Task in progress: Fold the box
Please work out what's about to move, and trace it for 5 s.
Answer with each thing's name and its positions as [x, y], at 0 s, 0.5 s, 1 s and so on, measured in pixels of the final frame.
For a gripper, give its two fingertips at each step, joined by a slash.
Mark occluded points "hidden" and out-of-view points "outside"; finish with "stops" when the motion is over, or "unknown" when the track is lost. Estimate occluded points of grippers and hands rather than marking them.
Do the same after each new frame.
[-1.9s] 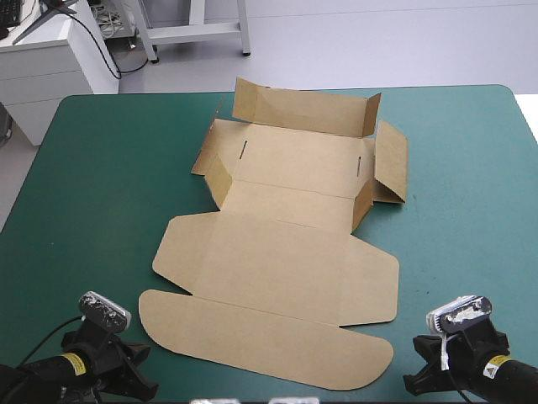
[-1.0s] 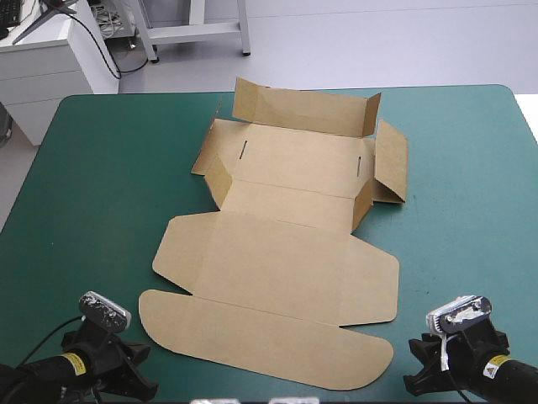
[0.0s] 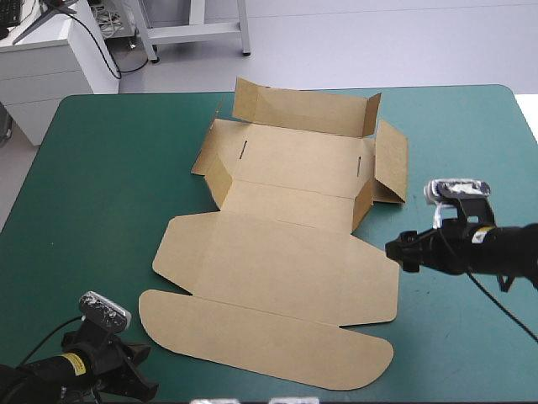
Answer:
brown cardboard box: [282, 241] [282, 241] [282, 241] [289, 239] [296, 236] [288, 240] [288, 258] [284, 258] [281, 262] stops
right gripper: [398, 252]/[410, 233] [375, 230]/[393, 214] [352, 209]/[375, 196] [349, 196]/[366, 188] [351, 186]/[359, 183] [319, 173]/[324, 170] [303, 181]/[304, 176] [295, 186]/[295, 181] [282, 188]/[281, 183] [285, 189]/[284, 164] [299, 169]/[316, 142]

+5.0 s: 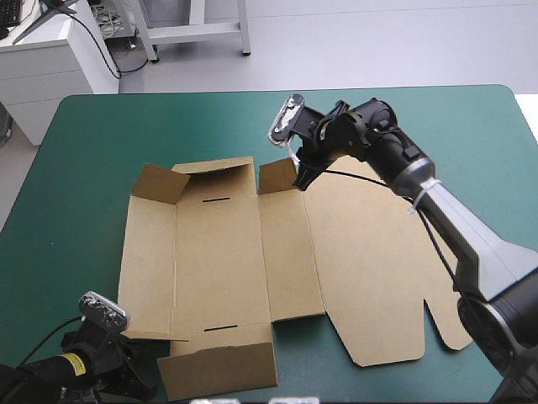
left gripper: [146, 345]/[149, 350] [137, 330]/[140, 336] [143, 254]/[144, 260] [147, 227]/[149, 234] [101, 215]/[103, 227] [55, 203]/[57, 220] [75, 218]/[56, 243] [101, 237]/[62, 270] [137, 273]/[101, 302] [154, 280]/[127, 303] [158, 279]/[147, 289]
right gripper: [300, 167]/[318, 141] [331, 166]/[352, 148] [356, 207]/[382, 188] [414, 279]/[442, 258] [419, 293]/[449, 272] [424, 308]/[456, 285] [423, 301]/[448, 285] [421, 293]/[440, 284] stops

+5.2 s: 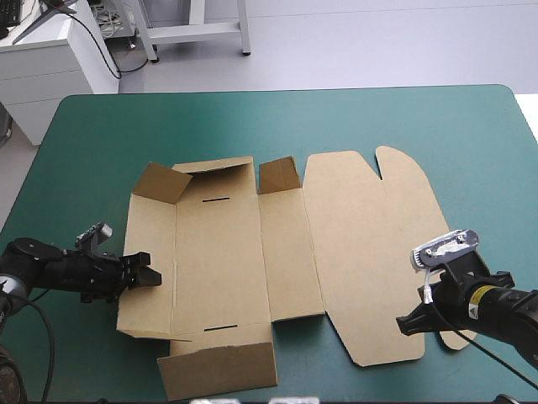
brown cardboard box: [283, 265] [286, 263] [271, 241] [300, 266] [316, 269] [324, 274] [317, 278] [307, 282] stops
left gripper: [161, 279]/[156, 283] [156, 273]/[152, 277] [143, 210]/[139, 214] [200, 181]/[196, 178] [240, 163]/[238, 157] [269, 156]/[270, 150] [274, 168]/[277, 161] [270, 180]/[272, 174] stops
right gripper: [419, 291]/[440, 284] [436, 266]/[451, 259] [463, 258]/[472, 252] [463, 255]/[471, 249] [458, 240]/[465, 235] [455, 229]/[461, 224] [457, 228]/[463, 223] [451, 225]/[471, 218] [441, 198]/[488, 189] [441, 123]/[498, 114] [410, 75]/[465, 62]

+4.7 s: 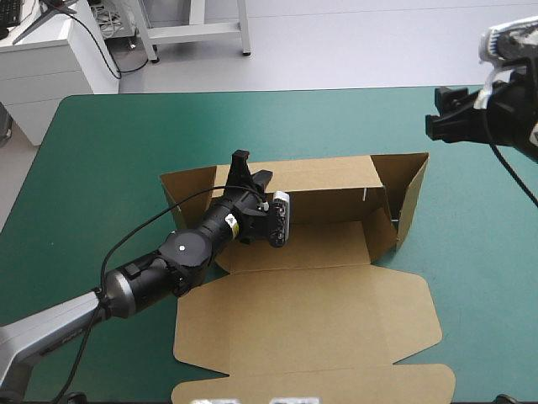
brown cardboard box: [304, 280] [304, 280] [304, 280] [303, 281] [293, 285] [283, 287] [276, 284] [273, 284] [269, 284] [266, 283] [276, 280]
left gripper: [267, 178]/[270, 173] [267, 178]/[270, 173] [267, 178]/[270, 172] [266, 178]/[269, 172] [265, 178]/[268, 172] [263, 177]/[266, 171] [261, 174]/[264, 169] stops
right gripper: [437, 91]/[495, 82] [392, 65]/[446, 49] [398, 105]/[405, 78] [383, 138]/[393, 114] [392, 163]/[400, 148] [400, 191]/[406, 181] [399, 216]/[403, 206] [381, 228]/[385, 220] [359, 242]/[363, 235] [337, 257]/[341, 250] [334, 253]/[342, 245]

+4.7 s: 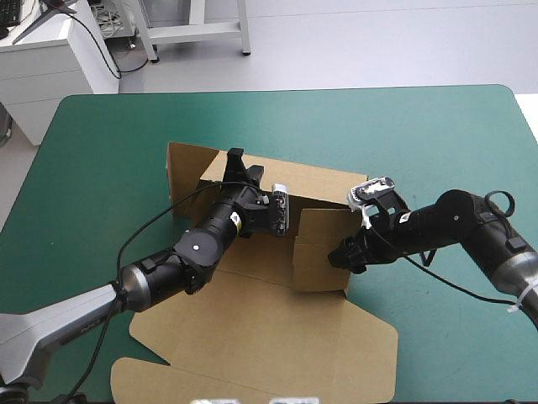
brown cardboard box: [265, 283] [281, 279] [297, 274] [307, 271] [313, 268] [323, 261] [329, 252] [329, 252] [329, 252] [328, 252] [325, 256]
left gripper: [259, 173]/[261, 167] [260, 170]/[262, 164] [260, 167]/[263, 161] [262, 173]/[266, 161] [263, 185]/[270, 164] [268, 204]/[279, 160] [312, 246]/[323, 218] [287, 240]/[290, 228] [195, 192]/[199, 187] [113, 157]/[120, 159] [112, 207]/[117, 210]
right gripper: [330, 261]/[334, 255] [336, 249]/[346, 240] [342, 237]/[357, 225] [346, 224]/[367, 213] [348, 211]/[374, 204] [367, 204]/[378, 201] [378, 198]/[384, 196] stops

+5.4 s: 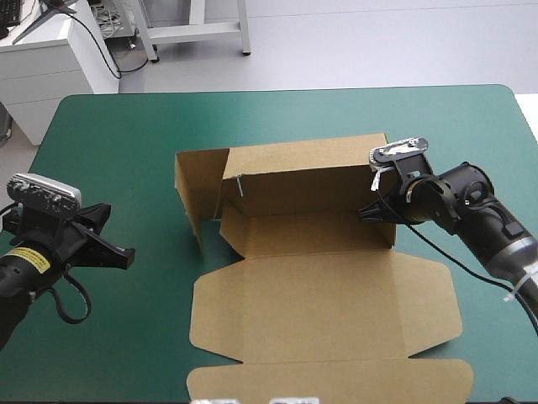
brown cardboard box: [318, 271] [318, 271] [318, 270] [313, 270] [309, 269] [306, 268] [307, 269] [321, 271] [346, 266] [367, 235] [378, 225]
left gripper: [105, 205]/[110, 208] [105, 207]/[110, 211] [105, 210]/[110, 214] [108, 213]/[113, 217] [111, 215]/[116, 219] [114, 217]/[119, 222] stops
right gripper: [379, 203]/[385, 201] [366, 193]/[374, 190] [354, 183]/[363, 179] [349, 180]/[368, 174] [344, 178]/[374, 170] [340, 179]/[378, 168] [342, 188]/[378, 179] [360, 186]/[377, 181] [386, 175]/[393, 172] [421, 141]/[428, 138] [443, 133]/[450, 130]

